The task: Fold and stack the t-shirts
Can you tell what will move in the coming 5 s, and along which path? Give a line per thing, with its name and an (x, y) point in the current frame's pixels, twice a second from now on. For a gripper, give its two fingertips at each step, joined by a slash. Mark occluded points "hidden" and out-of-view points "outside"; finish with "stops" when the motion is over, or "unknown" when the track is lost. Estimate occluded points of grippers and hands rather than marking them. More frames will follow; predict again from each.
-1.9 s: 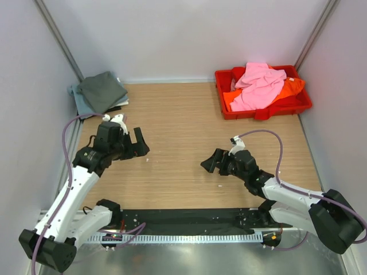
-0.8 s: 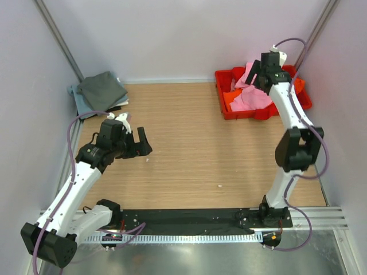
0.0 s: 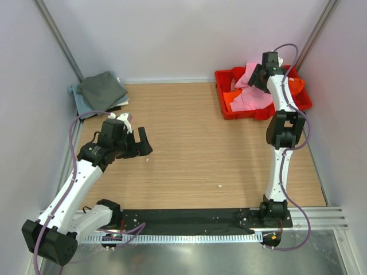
pink t-shirt: (258, 87) (257, 87) (244, 41) (212, 169) (203, 210) (203, 210) (203, 210) (203, 210) (203, 210) (201, 208) (177, 200)
robot's left gripper: (132, 152)/(152, 149) (132, 152)/(151, 149) (129, 150)/(149, 147) (122, 153)/(143, 148) (127, 165)/(145, 160) (149, 194)/(164, 193) (151, 195)/(165, 194) (150, 198)/(165, 195) (155, 197)/(159, 196) (163, 155)/(163, 155) (119, 128)/(120, 128)
robot's right gripper: (251, 86)/(264, 92) (255, 86)/(256, 86) (265, 14)/(265, 14) (245, 115)/(260, 127) (238, 144)/(255, 154) (226, 161)/(242, 169) (225, 161)/(242, 169) (225, 162)/(242, 170) (225, 162)/(242, 170) (225, 160)/(242, 168) (221, 155)/(237, 162)

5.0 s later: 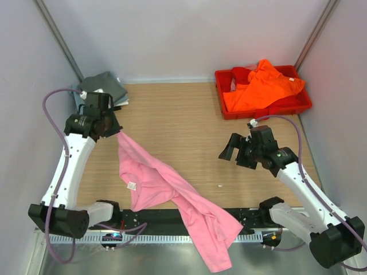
pink t-shirt: (175, 199) (173, 200) (171, 200) (171, 200) (171, 200) (171, 200) (170, 199) (173, 183) (175, 153) (168, 153) (162, 172)
robot's left gripper: (117, 130)/(118, 130) (103, 139)/(103, 139) (106, 145)/(106, 145) (107, 145)/(107, 145) (107, 145)/(107, 145) (107, 145)/(107, 145) (108, 143)/(108, 143) (103, 122)/(104, 122) (98, 111)/(98, 111) (69, 126)/(69, 126) (1, 136)/(1, 136)
robot's right gripper: (219, 157)/(236, 163) (210, 195)/(223, 192) (208, 225)/(217, 219) (205, 230)/(213, 224) (210, 230)/(218, 224) (214, 230)/(219, 227) (218, 216)/(218, 216) (222, 156)/(222, 156) (234, 111)/(234, 111) (275, 125)/(276, 125) (299, 105)/(300, 104)

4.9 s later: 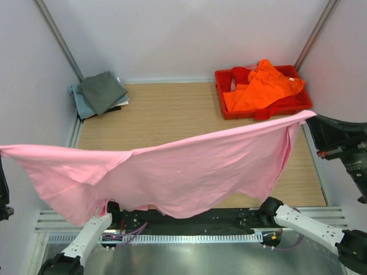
pink t-shirt: (161, 173) (173, 167) (178, 153) stops
robot's left gripper: outside (108, 82)/(108, 82) (107, 105)/(127, 101) (136, 146)/(147, 141) (152, 162)/(158, 159) (147, 184)/(155, 179) (146, 184)/(153, 180) stops
robot's right gripper: (302, 108)/(302, 108) (221, 109)/(223, 109) (211, 99)/(231, 99) (178, 113)/(196, 110) (158, 108)/(173, 104) (146, 119)/(158, 113) (130, 133)/(138, 124) (137, 125)/(144, 119) (143, 119)/(146, 117) (145, 116)/(146, 115) (152, 88)/(156, 86)

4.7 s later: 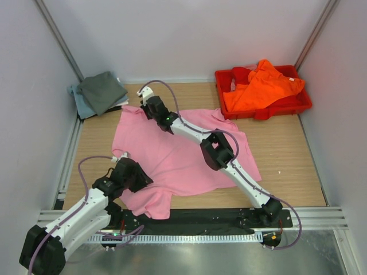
pink t-shirt: (178, 156) (179, 155) (180, 154) (178, 154) (177, 154) (167, 157) (165, 160) stops
robot's left gripper: (146, 185)/(151, 181) (146, 184)/(151, 181) (141, 183)/(150, 178) (128, 132)/(141, 123) (140, 118)/(149, 112) (127, 124)/(137, 120) (116, 115)/(128, 109) (144, 171)/(156, 169) (146, 176)/(157, 174) (148, 174)/(158, 172) (149, 174)/(157, 172)
robot's right gripper: (146, 108)/(147, 107) (155, 86)/(171, 83) (167, 93)/(186, 90) (189, 118)/(208, 116) (187, 156)/(205, 153) (155, 178)/(172, 170) (161, 169)/(180, 160) (202, 124)/(214, 122) (211, 126)/(219, 124) (213, 128)/(217, 127) (227, 124)/(231, 123)

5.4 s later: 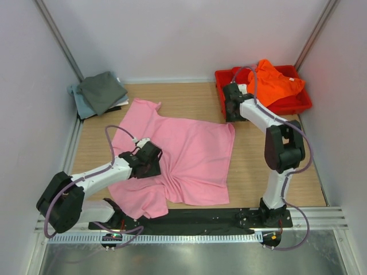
pink t-shirt: (166, 160) (166, 160) (166, 160) (167, 160) (167, 160) (169, 156) (172, 145) stops
robot's left gripper: (146, 174)/(157, 172) (128, 159)/(145, 152) (127, 162)/(143, 155) (128, 161)/(143, 155) (125, 160)/(141, 152) (129, 160)/(143, 153) (130, 144)/(142, 136) (135, 169)/(155, 161) (136, 208)/(150, 204) (136, 212)/(146, 209) (139, 206)/(139, 206)
robot's right gripper: (235, 121)/(251, 120) (202, 136)/(219, 137) (205, 132)/(221, 134) (228, 126)/(243, 129) (197, 130)/(214, 131) (192, 131)/(208, 131) (195, 110)/(210, 110) (197, 119)/(214, 118) (216, 143)/(234, 145) (219, 149)/(238, 151) (226, 165)/(244, 172)

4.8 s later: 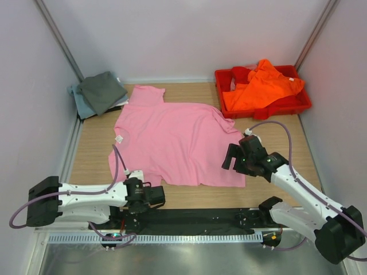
pink t-shirt: (173, 144) (173, 144) (173, 144) (174, 144) (181, 149) (188, 152) (189, 152) (189, 150) stops
robot's left gripper: (138, 208)/(140, 208) (140, 202)/(140, 202) (136, 201)/(136, 200) (140, 195)/(140, 195) (142, 184)/(142, 184) (143, 177)/(143, 177) (132, 157)/(132, 157) (137, 145)/(138, 145) (137, 137)/(137, 137) (136, 138)/(136, 138) (135, 133)/(136, 133)
robot's right gripper: (223, 166)/(241, 171) (231, 170)/(247, 179) (235, 182)/(247, 191) (238, 184)/(238, 184) (246, 172)/(247, 172) (261, 173)/(261, 173) (248, 163)/(249, 163) (254, 155)/(254, 156) (256, 157)/(256, 158) (259, 158)/(260, 158) (256, 158)/(265, 164)

